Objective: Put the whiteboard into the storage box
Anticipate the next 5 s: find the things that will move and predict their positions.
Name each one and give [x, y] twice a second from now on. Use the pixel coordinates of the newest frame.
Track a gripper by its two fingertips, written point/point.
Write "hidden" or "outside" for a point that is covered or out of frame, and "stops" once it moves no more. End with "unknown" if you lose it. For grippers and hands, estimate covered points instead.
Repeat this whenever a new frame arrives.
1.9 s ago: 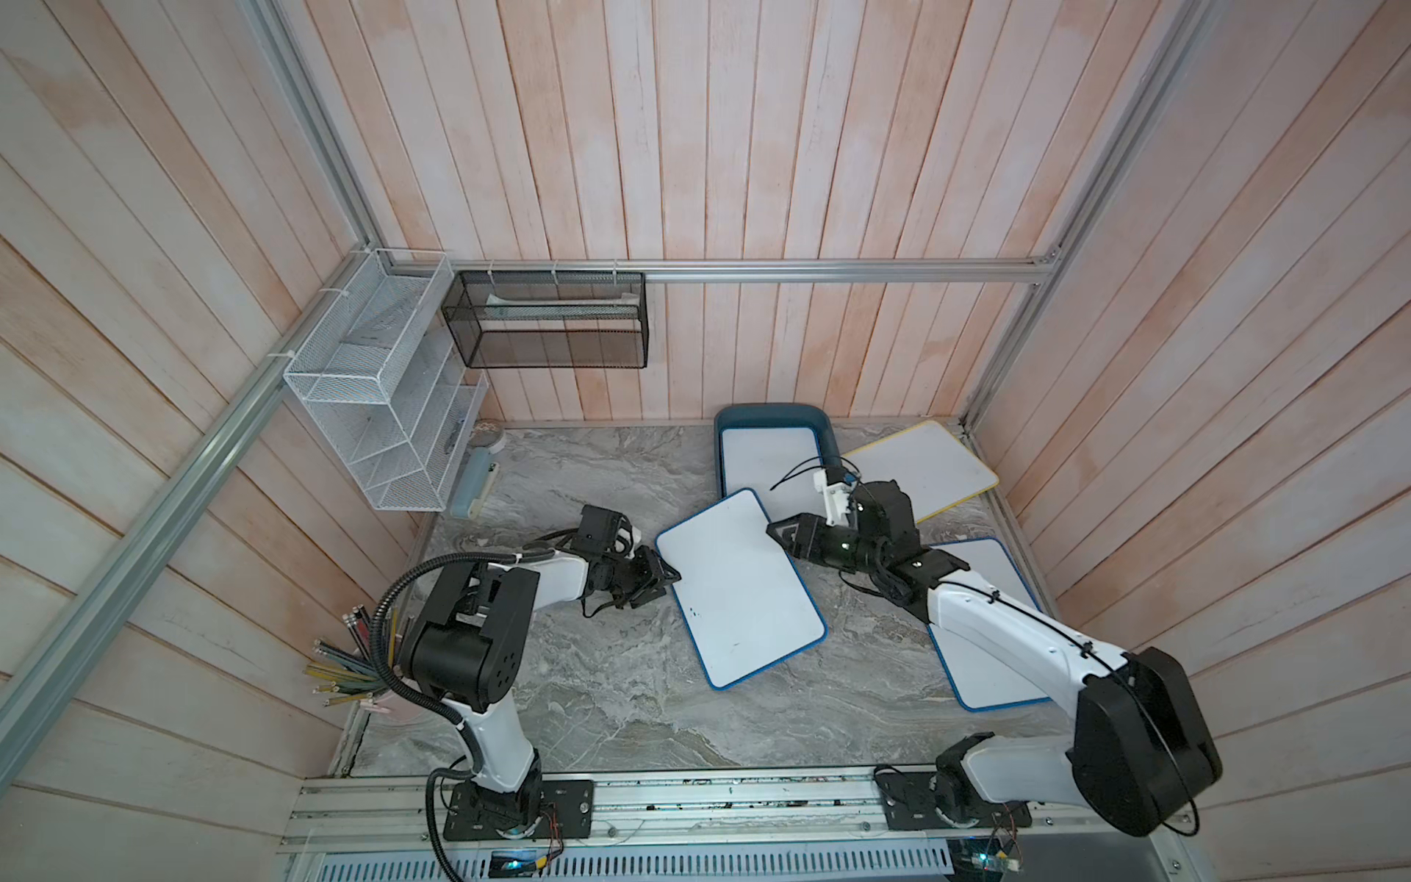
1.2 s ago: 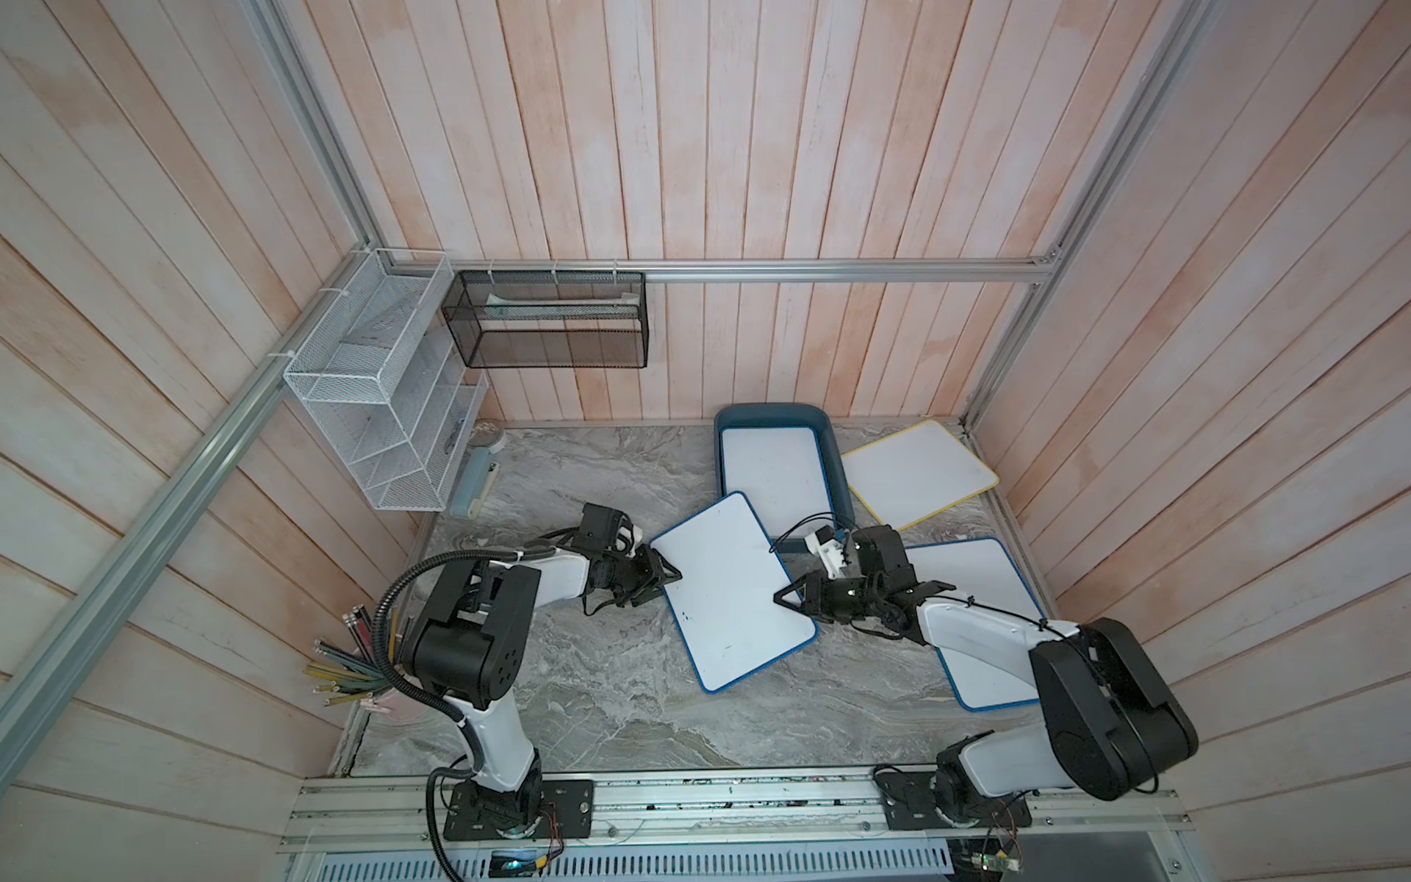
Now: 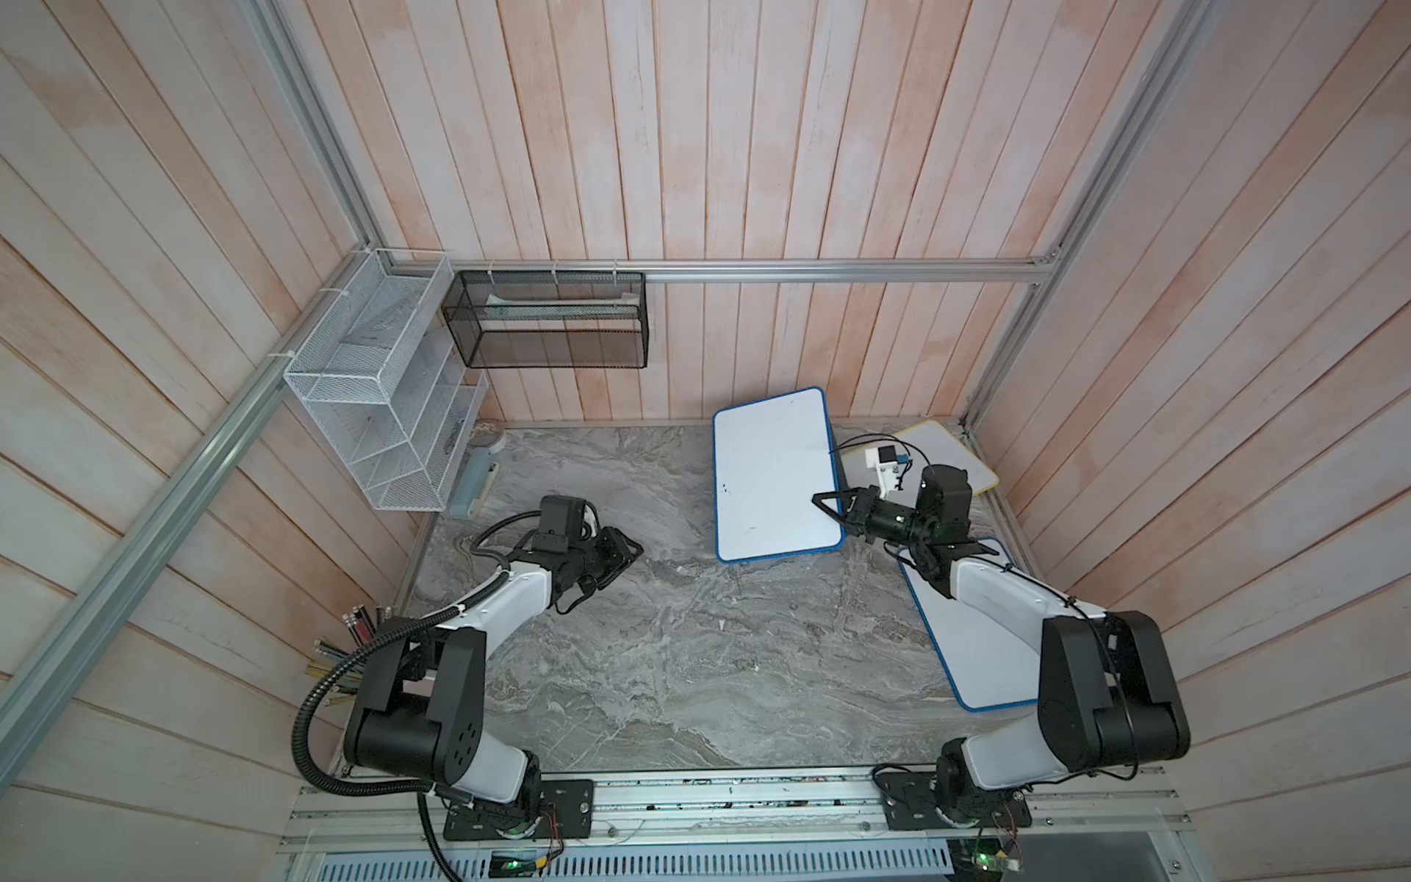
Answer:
blue-framed whiteboard: [778, 474] [795, 456] [780, 464] [778, 471] [778, 479] [776, 482] [768, 480] [722, 488] [677, 499] [644, 507] [644, 507]
teal storage box: [783, 478] [783, 478] [783, 478] [783, 478] [783, 478] [781, 478] [773, 476] [726, 485] [680, 495] [646, 503] [646, 503]
robot's left gripper: [626, 562]/[641, 549] [627, 562]/[642, 548] [630, 568]/[645, 555] [630, 569]/[645, 555] [631, 566]/[646, 552] [632, 564]/[647, 551] [632, 564]/[647, 551] [632, 564]/[647, 550] [600, 564]/[615, 548] [577, 527]/[593, 512] [605, 500]/[633, 479]
robot's right gripper: [813, 498]/[814, 499] [835, 473]/[836, 474] [814, 482]/[814, 483] [808, 482]/[813, 488] [833, 457]/[849, 464] [841, 473]/[853, 476] [822, 479]/[825, 479] [748, 485]/[750, 485] [702, 491]/[704, 492] [696, 510]/[713, 514] [832, 529]/[851, 537]

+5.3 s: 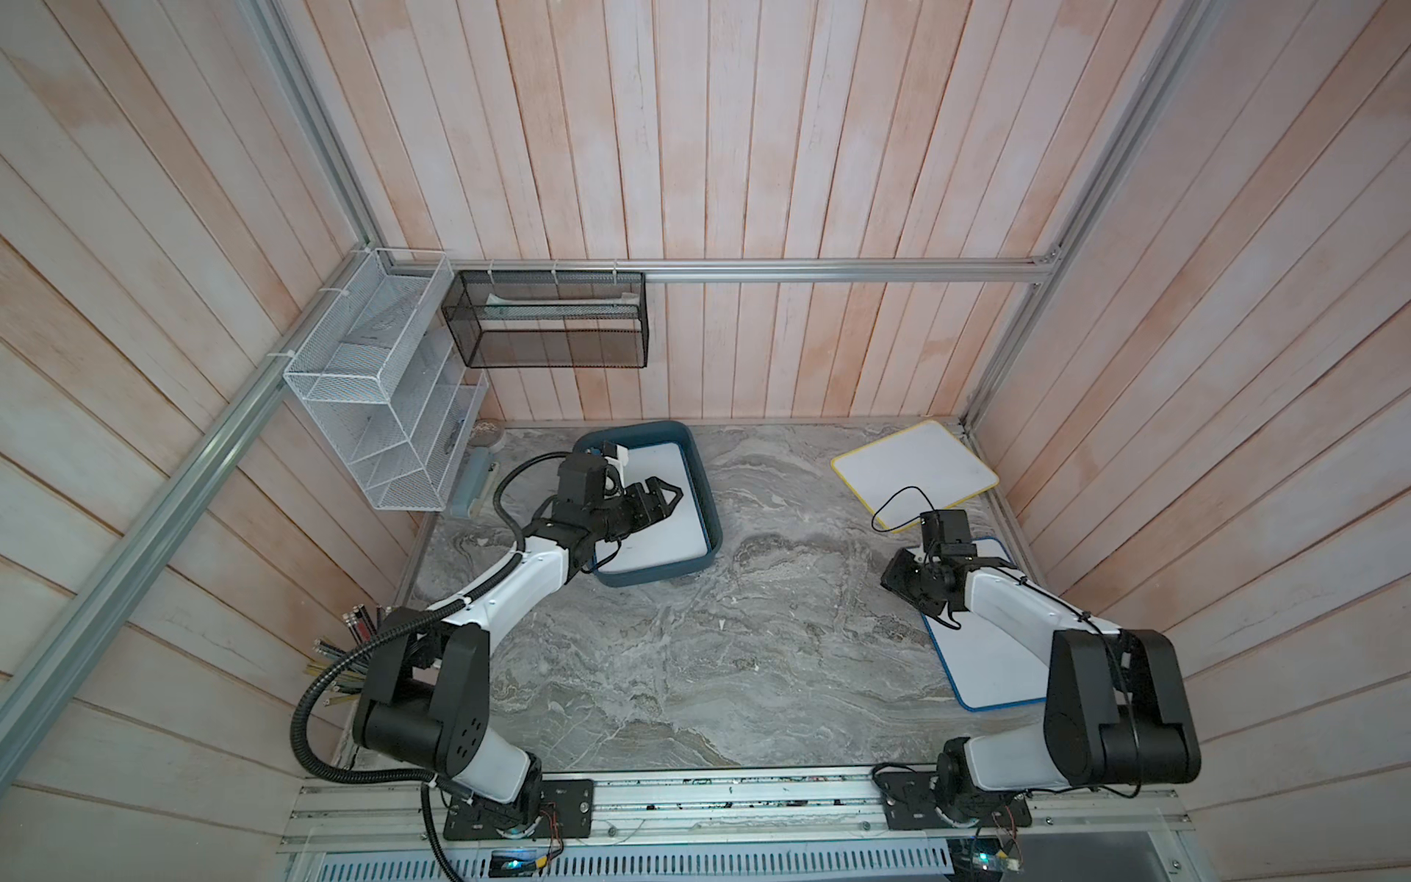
blue-framed whiteboard: [644, 507] [644, 507] [642, 505] [624, 494] [604, 483] stops
blue-framed whiteboard: [988, 622] [987, 622] [953, 620] [880, 613] [840, 609] [839, 609] [838, 609] [832, 610] [821, 611] [795, 611] [777, 611]
teal storage box: [646, 503] [646, 503] [644, 501] [625, 491] [604, 481] stops
robot's left gripper: [649, 508]/[680, 492] [702, 519]/[735, 510] [745, 555]/[777, 547] [701, 542]/[730, 532] [668, 571]/[700, 557] [675, 573]/[705, 558] [680, 549]/[719, 542] [697, 596]/[733, 592] [681, 597]/[719, 608] [684, 573]/[721, 586] [693, 571]/[729, 586]
robot's right gripper: [884, 577]/[903, 590] [917, 590]/[937, 604] [857, 582]/[876, 593] [767, 559]/[783, 568] [735, 545]/[750, 553] [856, 558]/[872, 570] [899, 591]/[917, 605] [878, 598]/[895, 610] [872, 598]/[888, 610] [836, 606]/[852, 616] [819, 600]/[835, 610]

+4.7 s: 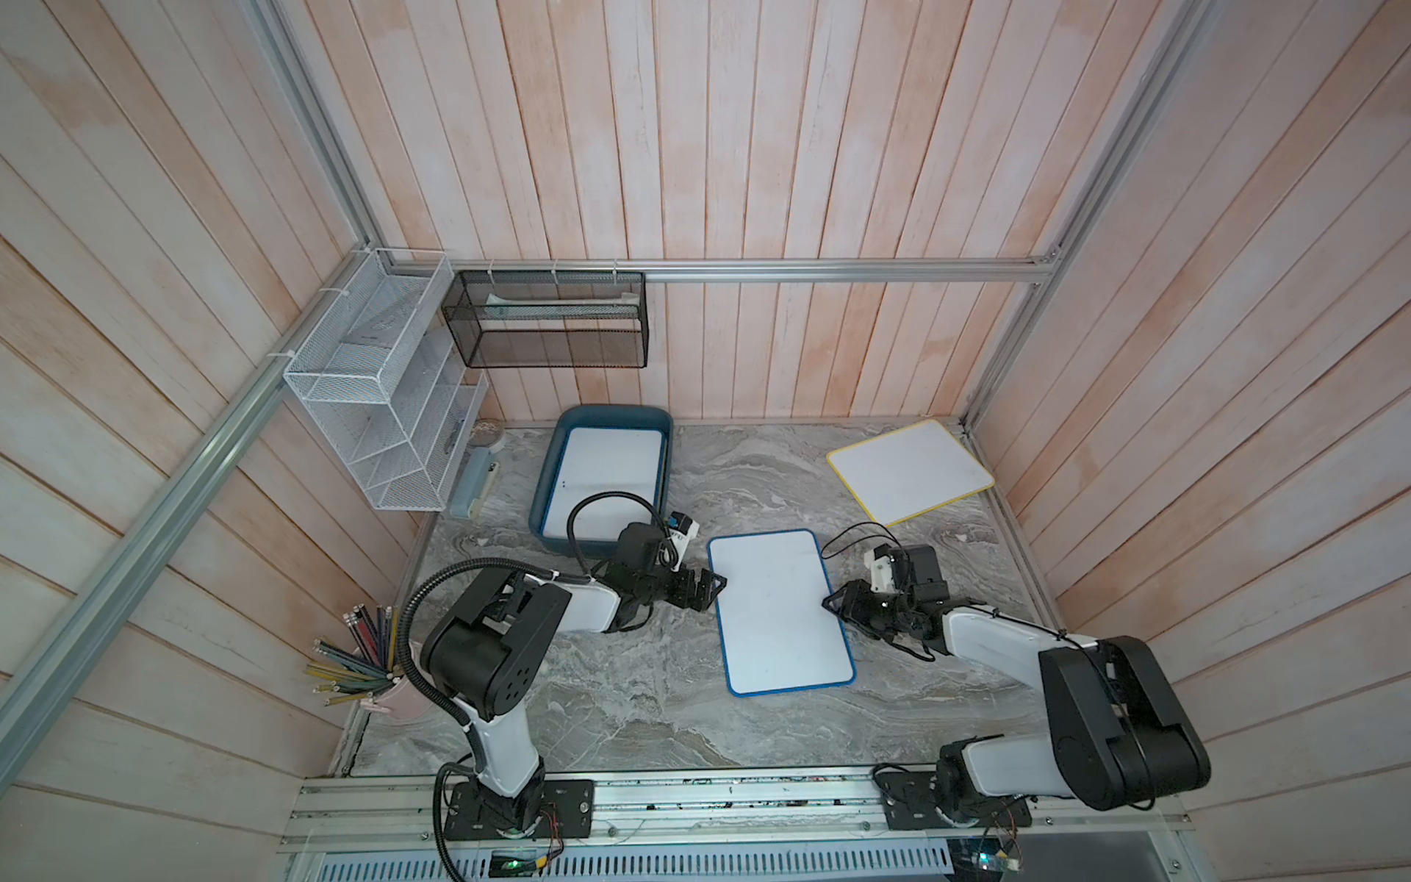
blue-framed whiteboard: [780, 611] [775, 611] [771, 611] [769, 608] [768, 602] [768, 594] [769, 585] [766, 579] [761, 572] [765, 568] [815, 575]
robot's left gripper: [687, 569]/[724, 583] [697, 575]/[732, 590] [700, 602]/[742, 612] [707, 605]/[746, 602] [713, 583]/[754, 580] [714, 582]/[755, 579] [713, 580]/[753, 577] [712, 572]/[751, 569] [709, 567]/[747, 564] [705, 563]/[744, 560] [749, 589]/[783, 587]
robot's right gripper: [825, 604]/[841, 614] [818, 599]/[833, 609] [811, 596]/[826, 605] [809, 594]/[824, 602] [813, 591]/[826, 600] [818, 576]/[830, 587] [819, 559]/[828, 571] [817, 560]/[825, 573] [812, 562]/[820, 575] [808, 540]/[814, 551] [767, 550]/[770, 558]

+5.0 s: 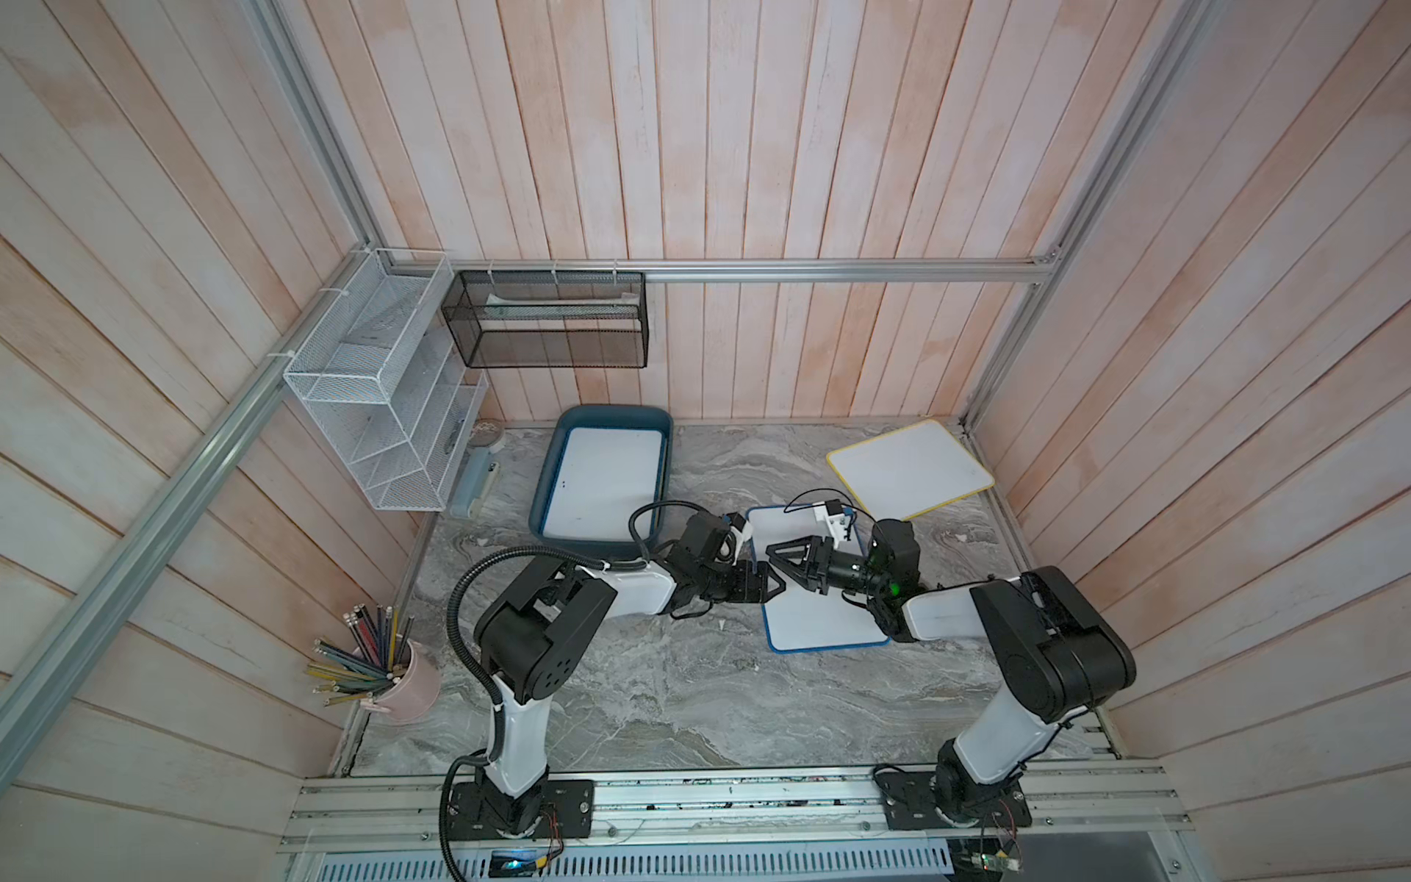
blue-framed whiteboard: [818, 576] [818, 576] [818, 576] [798, 571] [787, 560] [785, 553] [777, 543] [771, 534] stops
robot's right gripper: [768, 550]/[771, 558] [849, 552]/[861, 563] [863, 586]/[879, 596] [844, 580]/[855, 592] [840, 560]/[846, 571] [840, 545]/[843, 556] [829, 522]/[828, 530] [823, 510]/[819, 519] [801, 520]/[797, 530] [791, 517]/[795, 525] [800, 543]/[802, 544]

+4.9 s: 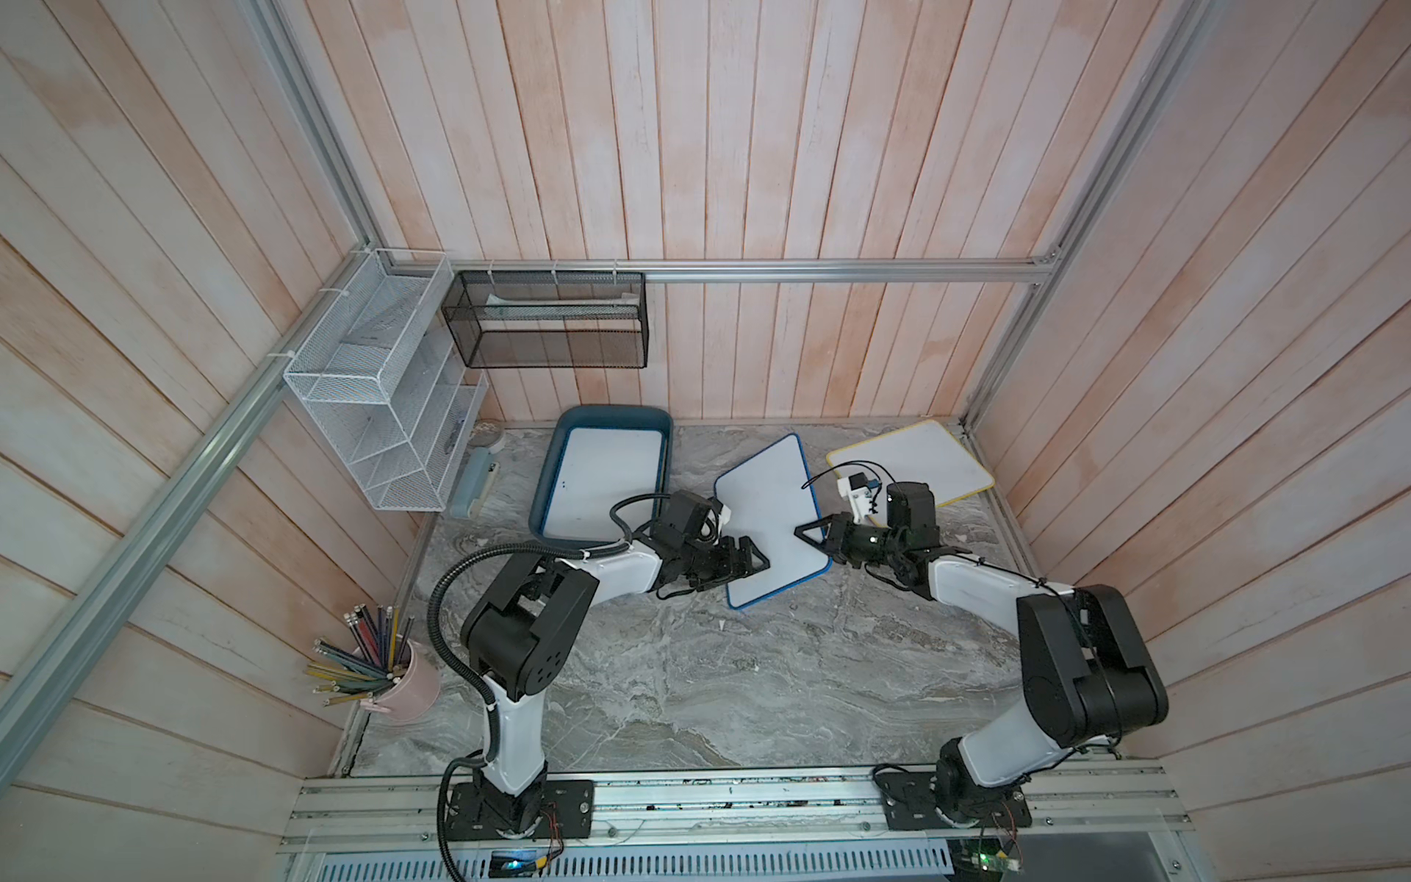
blue-framed whiteboard: [772, 520] [778, 534] [788, 521] [798, 509] [802, 498] [771, 491] [724, 483] [678, 467] [655, 461] [639, 455] [623, 449]
robot's left gripper: [737, 577]/[770, 566] [726, 578]/[758, 567] [722, 544]/[751, 533] [724, 518]/[743, 507] [665, 490]/[684, 476] [565, 501]/[591, 482] [548, 488]/[575, 471] [551, 502]/[579, 484] [558, 567]/[587, 549] [565, 583]/[592, 564] [572, 595]/[596, 575]
robot's right gripper: [795, 532]/[799, 536] [807, 553]/[808, 553] [840, 556]/[840, 557] [843, 543]/[843, 544] [839, 531]/[838, 531] [823, 523]/[823, 524] [760, 509]/[760, 510] [706, 482]/[707, 483] [683, 479]/[684, 480] [668, 474]/[668, 475] [651, 467]/[651, 468]

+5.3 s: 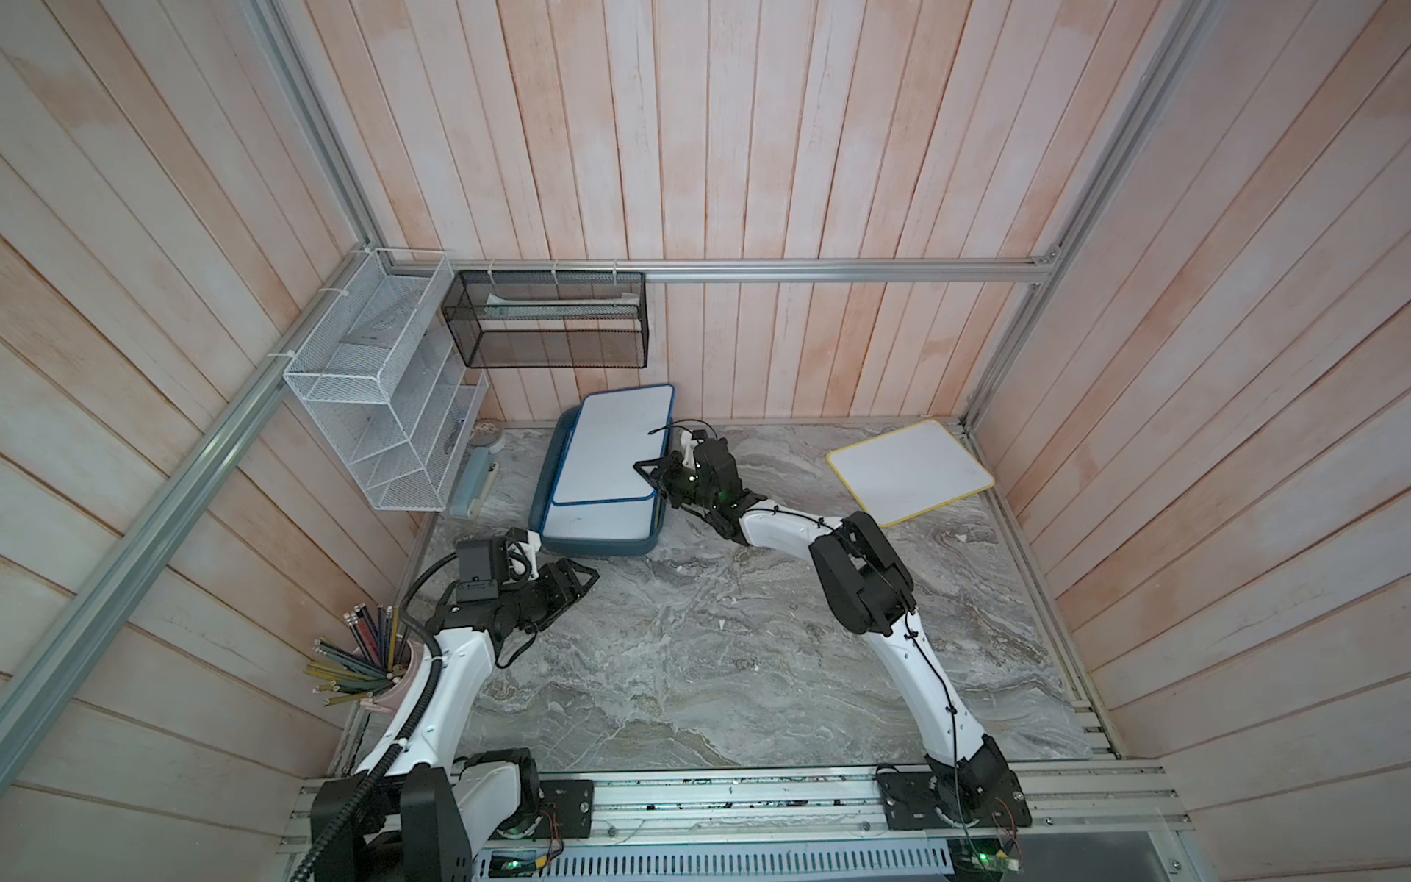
blue-framed whiteboard: [613, 445] [606, 453] [606, 467] [603, 467] stops
robot's left gripper: [573, 595]/[597, 575] [575, 596]/[598, 575] [577, 597]/[600, 576] [578, 598]/[600, 577] [578, 596]/[601, 575] [580, 590]/[602, 568] [630, 563]/[657, 548] [698, 543]/[727, 535] [736, 557]/[766, 554] stops
robot's right gripper: [633, 465]/[634, 466] [626, 474]/[627, 475] [627, 495]/[628, 496] [618, 484]/[619, 485] [609, 481]/[624, 491] [641, 460]/[659, 467] [766, 490]/[783, 497] [833, 503]/[852, 511] [864, 499]/[884, 507] [859, 508]/[878, 515] [831, 518]/[850, 523]

